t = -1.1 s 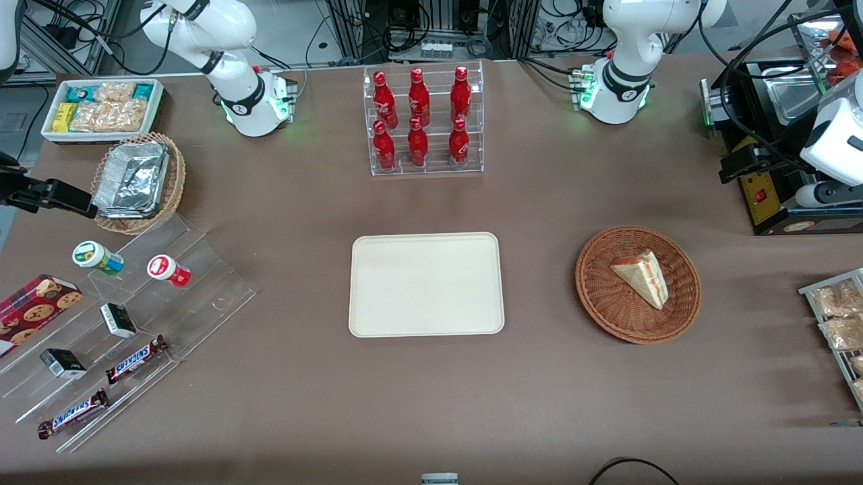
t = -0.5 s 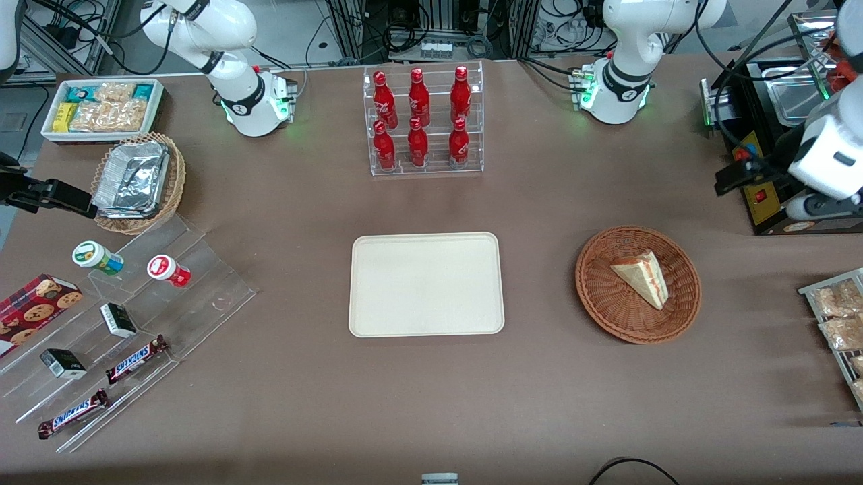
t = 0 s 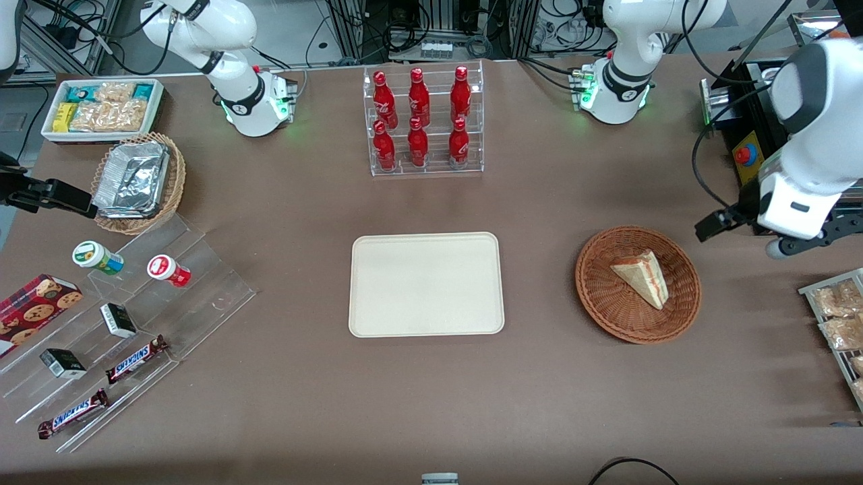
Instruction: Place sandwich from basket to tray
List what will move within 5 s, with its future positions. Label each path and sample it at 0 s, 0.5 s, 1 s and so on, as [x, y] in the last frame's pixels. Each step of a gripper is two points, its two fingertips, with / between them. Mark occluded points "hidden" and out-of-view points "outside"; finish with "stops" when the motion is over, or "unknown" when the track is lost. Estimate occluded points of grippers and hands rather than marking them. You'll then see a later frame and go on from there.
triangular sandwich: [643, 278] [643, 278] [643, 278] [643, 278] [644, 277] [645, 277] [625, 279] [568, 279] [517, 280] [474, 281] [467, 284]
gripper: [700, 237]/[743, 220] [668, 263]/[700, 238] [644, 274]/[673, 249] [634, 284]/[660, 258] [638, 276]/[654, 259] [649, 270]/[655, 264] [627, 271]/[632, 266] [563, 258]/[570, 255] [513, 257]/[520, 257] [474, 262]/[481, 262] [470, 269]/[476, 269]

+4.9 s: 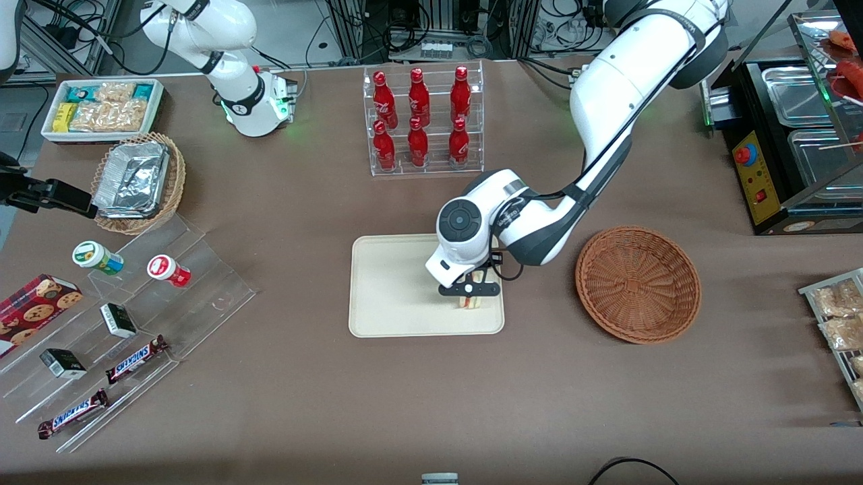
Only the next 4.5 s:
gripper: [471, 268]/[478, 268] [464, 270]/[471, 269] [457, 273]/[473, 272] [446, 275]/[482, 273] [449, 280]/[486, 276] [484, 295]/[524, 286] [568, 317]/[610, 303] [651, 301]/[698, 293] [664, 292]/[713, 283] [704, 254]/[758, 247]

